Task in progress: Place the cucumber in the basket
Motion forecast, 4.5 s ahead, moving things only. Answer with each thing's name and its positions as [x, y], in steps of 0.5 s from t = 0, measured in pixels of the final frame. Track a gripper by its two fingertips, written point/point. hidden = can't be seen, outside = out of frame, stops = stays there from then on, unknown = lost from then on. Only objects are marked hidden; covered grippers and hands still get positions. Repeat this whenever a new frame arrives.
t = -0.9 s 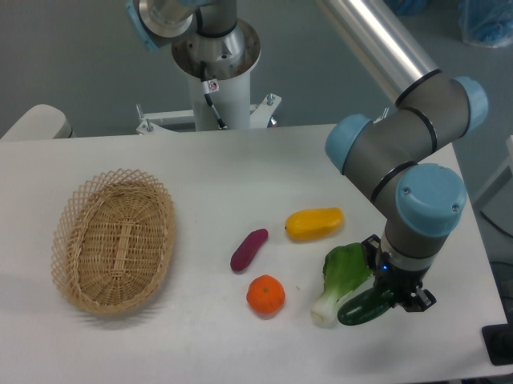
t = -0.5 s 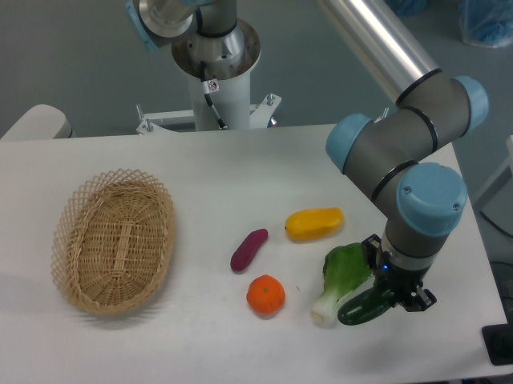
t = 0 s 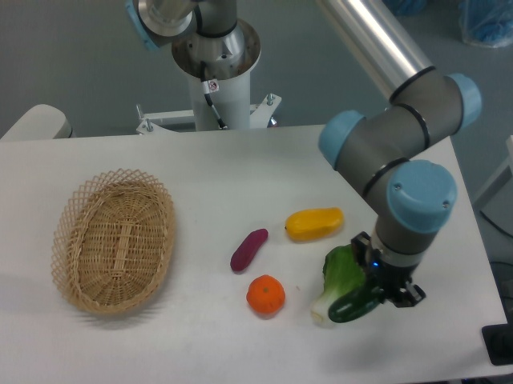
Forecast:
dark green cucumber: [368, 301] [287, 263] [206, 232] [142, 225] [131, 231] [120, 238] [117, 242] stops
gripper: [383, 295]/[381, 293] [307, 266]/[305, 263] [214, 225]/[213, 223] [144, 223]/[142, 221] [127, 228]/[122, 221] [133, 240]/[110, 207] [157, 253]/[129, 221] [227, 271]/[196, 239] [308, 289]/[276, 252] [359, 300]/[327, 260]

